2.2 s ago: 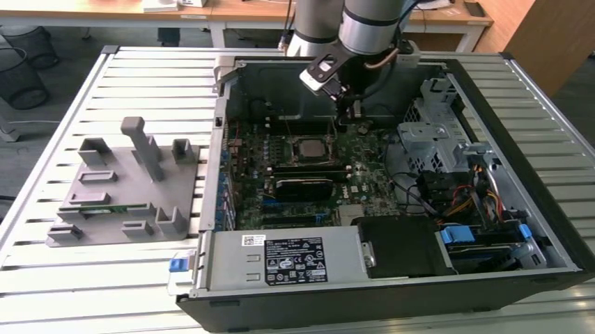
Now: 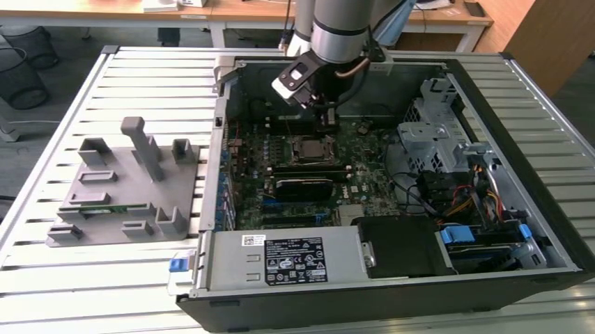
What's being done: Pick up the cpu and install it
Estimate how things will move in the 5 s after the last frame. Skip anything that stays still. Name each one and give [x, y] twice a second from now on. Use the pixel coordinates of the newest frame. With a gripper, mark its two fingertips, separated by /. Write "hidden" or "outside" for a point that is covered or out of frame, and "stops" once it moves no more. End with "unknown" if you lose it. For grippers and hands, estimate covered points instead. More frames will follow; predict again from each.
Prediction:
metal CPU socket lever: [326, 129] [322, 131] [320, 132] [317, 133] [316, 135] [314, 136] stops
gripper: [318, 139]/[318, 139] [312, 142]/[312, 142] [307, 143]/[307, 143] [305, 144]/[305, 144] [303, 146]/[303, 145] [301, 147]/[301, 147] [299, 148]/[299, 148] stops

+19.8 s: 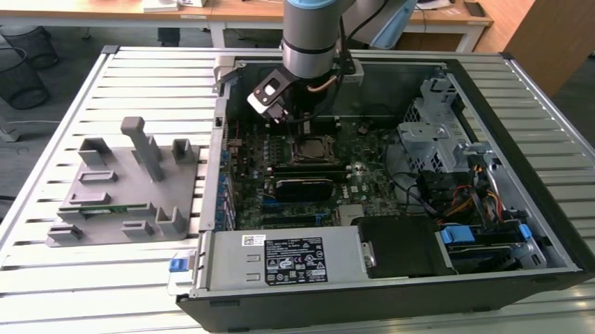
gripper: [299, 144]/[299, 144] [300, 142]/[300, 142] [300, 143]/[300, 143] [302, 146]/[302, 146] [309, 146]/[308, 146] [313, 146]/[313, 146] [314, 146]/[314, 146] [315, 146]/[315, 146] [315, 145]/[315, 145] [316, 142]/[316, 142] [316, 138]/[316, 137]

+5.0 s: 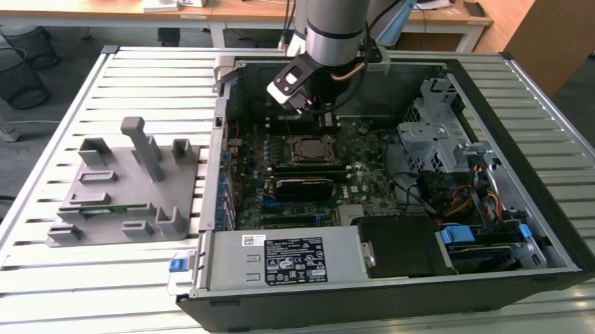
gripper: [316, 138]/[316, 137] [317, 132]/[317, 132] [318, 127]/[318, 127] stops

